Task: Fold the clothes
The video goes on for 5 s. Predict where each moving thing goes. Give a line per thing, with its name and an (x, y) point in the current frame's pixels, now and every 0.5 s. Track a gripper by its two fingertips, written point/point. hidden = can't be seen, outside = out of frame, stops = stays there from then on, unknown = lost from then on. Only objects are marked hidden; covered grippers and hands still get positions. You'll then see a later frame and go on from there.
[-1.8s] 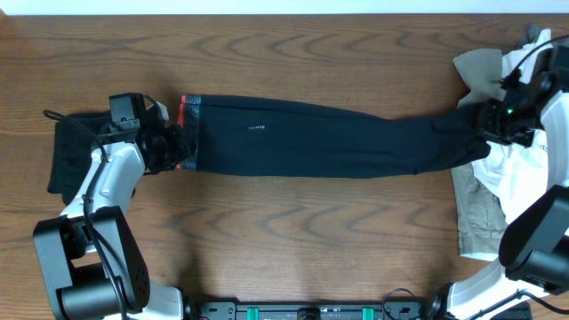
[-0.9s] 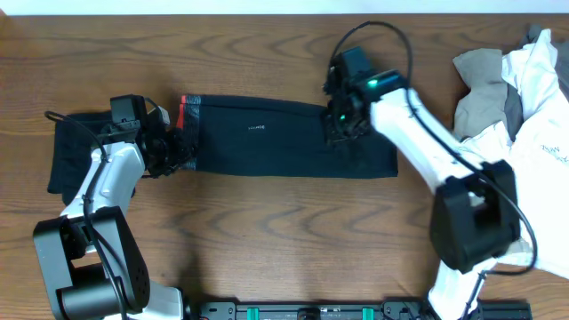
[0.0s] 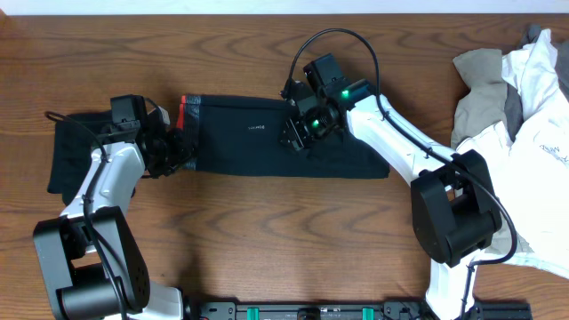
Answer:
robot's left gripper: (185, 157)/(196, 150) (184, 157)/(196, 150) (184, 157)/(196, 150) (184, 158)/(196, 150) (171, 147)/(198, 133) (161, 139)/(189, 126) (173, 142)/(196, 130) (188, 143)/(203, 135) (191, 146)/(203, 139) (192, 147)/(204, 139) (189, 147)/(211, 133)
robot's right gripper: (280, 142)/(295, 135) (310, 142)/(324, 138) (297, 151)/(308, 147) (275, 154)/(288, 148) (304, 123)/(323, 114) (320, 126)/(340, 119) (320, 127)/(340, 119) (321, 127)/(340, 120) (321, 129)/(341, 121) (284, 135)/(291, 131) (242, 143)/(248, 138)

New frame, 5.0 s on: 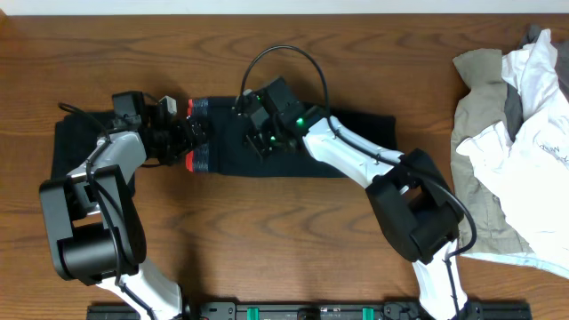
black leggings with red waistband: (288, 140) (288, 140) (288, 140) (289, 140) (289, 140) (281, 141) (258, 141) (237, 140) (241, 140) (245, 138) (256, 137)
robot's left gripper: (189, 147)/(211, 133) (189, 147)/(211, 133) (189, 147)/(211, 133) (192, 148)/(202, 141) (197, 146)/(197, 145) (193, 148)/(193, 147) (154, 140)/(155, 139) (136, 127)/(137, 126) (148, 124)/(149, 123) (156, 112)/(157, 112) (191, 99)/(192, 99)
robot's right gripper: (242, 143)/(248, 138) (221, 162)/(226, 157) (218, 168)/(223, 163) (217, 169)/(222, 164) (217, 169)/(222, 164) (217, 170)/(225, 163) (290, 113)/(301, 108) (374, 122)/(384, 122) (381, 128)/(392, 128) (381, 130)/(392, 130) (379, 133)/(390, 133)

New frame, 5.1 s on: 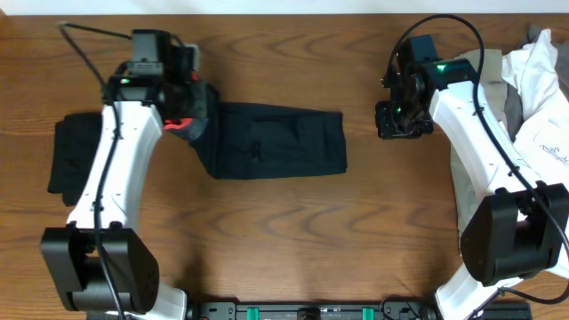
black leggings with red waistband: (259, 137) (277, 140) (286, 141) (296, 141) (299, 142) (301, 142) (302, 141) (302, 140) stops
robot's left gripper: (204, 101)/(205, 101) (262, 111)/(263, 111) (280, 97)/(281, 97) (299, 103)/(300, 104) (309, 108)/(310, 108) (314, 107)/(315, 108) (327, 115)/(339, 123) (312, 119)/(331, 131) (251, 98)/(274, 103) (252, 115)/(273, 119) (251, 116)/(273, 121)
robot's right gripper: (380, 134)/(390, 134) (381, 140)/(392, 140) (381, 143)/(393, 142) (381, 144)/(392, 144) (380, 146)/(392, 146) (395, 141)/(408, 141) (412, 138)/(426, 140) (410, 138)/(424, 140) (356, 124)/(368, 122) (330, 138)/(340, 138) (310, 127)/(311, 127)

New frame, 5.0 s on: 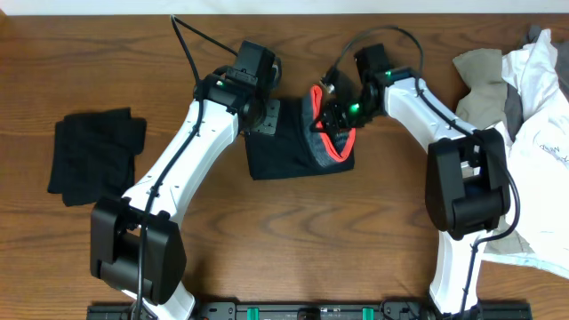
black leggings with red waistband: (300, 137) (300, 142) (308, 147) (309, 148) (309, 148) (306, 148) (306, 148) (312, 134) (314, 129) stops
robot's left gripper: (251, 116)/(273, 121) (251, 116)/(273, 121) (250, 120)/(272, 125) (247, 129)/(269, 134) stops
robot's right gripper: (310, 127)/(311, 127) (329, 150)/(331, 150) (362, 158)/(370, 156) (361, 145)/(378, 142) (349, 133)/(370, 129) (349, 128)/(350, 128) (353, 124)/(353, 124) (354, 102)/(354, 102) (343, 95)/(356, 92) (353, 123)/(370, 120) (354, 127)/(368, 125)

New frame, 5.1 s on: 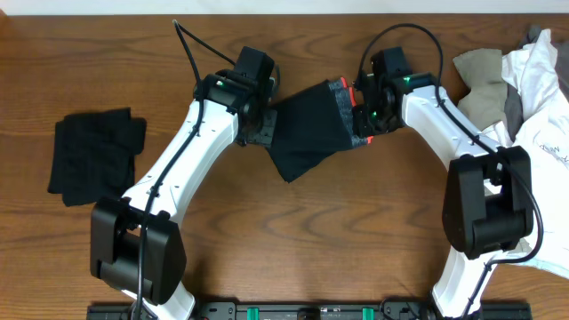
black leggings with red waistband: (314, 128) (313, 127) (313, 127) (312, 122) (311, 117) (312, 116) (311, 117) (304, 122) (291, 151) (286, 160) (285, 161)
robot's left gripper: (247, 130)/(269, 135) (247, 130)/(269, 135) (247, 130)/(269, 135) (246, 130)/(269, 135) (246, 131)/(268, 135) (246, 116)/(278, 125) (244, 103)/(277, 117) (257, 135)/(266, 140) (253, 192)/(263, 193) (250, 185)/(276, 188) (240, 139)/(280, 148)
robot's right gripper: (355, 129)/(366, 126) (349, 106)/(352, 105) (351, 94)/(361, 93) (332, 99)/(334, 98) (315, 90)/(325, 86) (317, 85)/(332, 79) (353, 92)/(374, 86) (356, 99)/(376, 93) (364, 110)/(385, 103) (366, 110)/(387, 104) (368, 112)/(389, 106)

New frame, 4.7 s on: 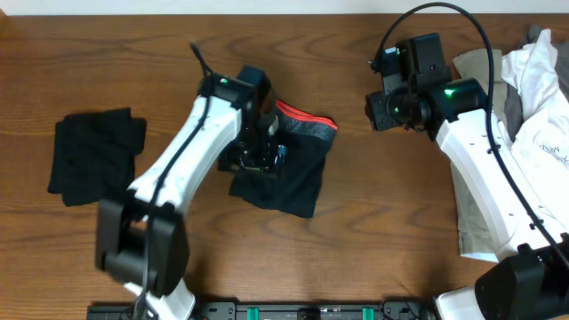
black leggings with red waistband: (285, 161) (285, 161) (285, 161) (285, 162) (293, 166) (231, 151) (168, 137) (129, 134) (106, 137) (96, 143) (96, 150)
robot's left gripper: (243, 171)/(278, 177) (238, 136)/(277, 147) (244, 136)/(278, 148) (254, 134)/(285, 146) (282, 145)/(287, 146) (252, 139)/(253, 139) (151, 106)/(152, 106) (102, 113)/(103, 112) (69, 116)/(70, 116) (30, 132)/(60, 118) (50, 128)/(74, 114)
robot's right gripper: (367, 110)/(388, 104) (368, 113)/(390, 107) (368, 113)/(390, 107) (369, 114)/(390, 108) (369, 115)/(390, 109) (369, 117)/(391, 111) (376, 121)/(397, 115) stops

